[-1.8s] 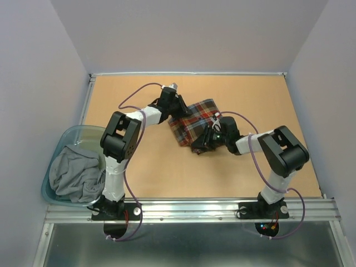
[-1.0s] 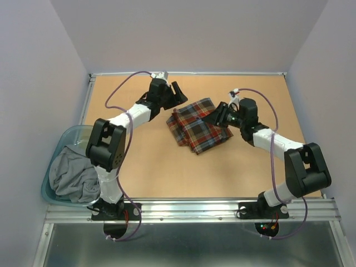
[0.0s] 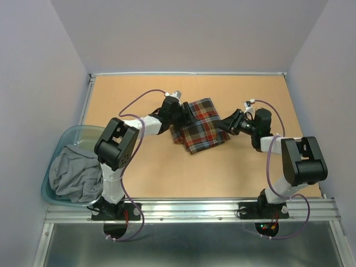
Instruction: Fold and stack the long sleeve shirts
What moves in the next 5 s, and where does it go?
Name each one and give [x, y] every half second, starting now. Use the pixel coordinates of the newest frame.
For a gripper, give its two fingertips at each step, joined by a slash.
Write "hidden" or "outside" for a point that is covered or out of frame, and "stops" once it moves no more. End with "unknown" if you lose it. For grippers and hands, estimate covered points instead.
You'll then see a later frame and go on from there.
red plaid shirt: [198, 126] [197, 125] [197, 125] [197, 125] [192, 126] [186, 123] [186, 122] [187, 123] [186, 126] [185, 130] [185, 130]
robot's left gripper: [187, 123]/[196, 120] [177, 107]/[185, 103] [170, 109]/[181, 105] [175, 117]/[186, 114] [171, 124]/[182, 123] [163, 110]/[176, 110] [159, 113]/[172, 108] [161, 136]/[171, 131] [154, 127]/[164, 124] [165, 114]/[182, 118] [200, 142]/[209, 156]
robot's right gripper: [215, 123]/[217, 125] [213, 127]/[215, 129] [220, 118]/[226, 122] [223, 127]/[230, 130] [210, 143]/[212, 144] [182, 157]/[190, 158] [216, 103]/[223, 107] [212, 115]/[216, 117] [208, 145]/[209, 146] [217, 129]/[228, 137] [234, 130]/[246, 142]

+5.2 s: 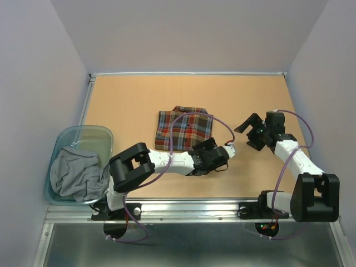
red plaid shirt: [185, 130] [185, 130] [183, 128] [183, 128] [182, 128] [187, 129] [214, 119] [261, 92] [253, 101] [228, 125] [218, 128]
robot's left gripper: [201, 146]/[208, 159] [201, 146]/[203, 150] [202, 139]/[202, 139] [201, 142]/[201, 142] [201, 143]/[201, 143] [188, 133]/[204, 141] [139, 120]/[158, 121] [135, 122]/[154, 121] stops
robot's right gripper: [235, 130]/[246, 142] [232, 131]/[243, 142] [221, 125]/[228, 136] [205, 122]/[211, 134] [193, 124]/[197, 131] [196, 131]/[197, 131] [220, 114]/[220, 114] [269, 83]/[270, 83] [239, 108]/[239, 107] [205, 127]/[208, 124] [182, 126]/[194, 119]

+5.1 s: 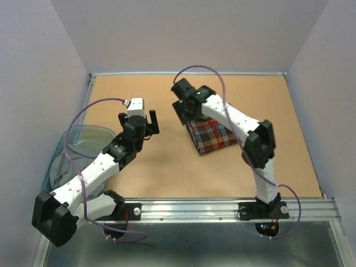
robot's left gripper: [135, 121]/[154, 120] [151, 125]/[166, 124] [175, 122]/[186, 118] [181, 125]/[189, 122] [187, 125]/[189, 124] [189, 125]/[189, 125] [189, 125]/[189, 125] [189, 125]/[189, 125] [183, 126]/[188, 123] [175, 127]/[182, 123] [198, 122]/[201, 121]
robot's right gripper: [188, 122]/[200, 115] [199, 129]/[207, 127] [193, 124]/[200, 123] [192, 118]/[199, 118] [190, 122]/[196, 121] [193, 122]/[193, 122] [191, 123]/[191, 123] [187, 119]/[187, 119] [188, 112]/[197, 112] [232, 113]/[241, 115] [240, 132]/[243, 134]

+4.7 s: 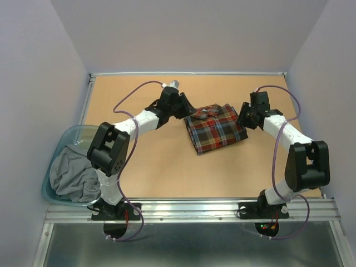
red plaid shirt: [216, 129] [216, 128] [182, 117] [181, 116] [181, 116] [182, 113] [155, 102] [128, 92] [115, 91] stops
robot's left gripper: [192, 113]/[196, 111] [195, 123]/[198, 122] [160, 110]/[170, 103] [153, 134]/[164, 124] [172, 140]/[180, 129] [174, 132]/[177, 125] [162, 116]/[162, 115] [121, 105]/[121, 104] [103, 106]/[104, 105] [99, 111]/[106, 98] [86, 83]/[104, 73]
robot's right gripper: [237, 123]/[244, 125] [237, 136]/[240, 138] [204, 127]/[210, 130] [211, 109]/[225, 114] [217, 120]/[232, 124] [218, 123]/[233, 127] [218, 123]/[233, 126] [218, 125]/[233, 128] [217, 128]/[233, 130] [221, 123]/[238, 125] [245, 102]/[265, 107]

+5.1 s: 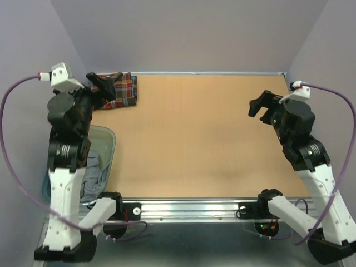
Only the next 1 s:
robot's left gripper: [89, 86]/[110, 79] [62, 139]/[84, 131] [58, 160]/[79, 150]
robot's right gripper: [254, 100]/[275, 106] [302, 119]/[325, 127] [301, 130]/[325, 136]

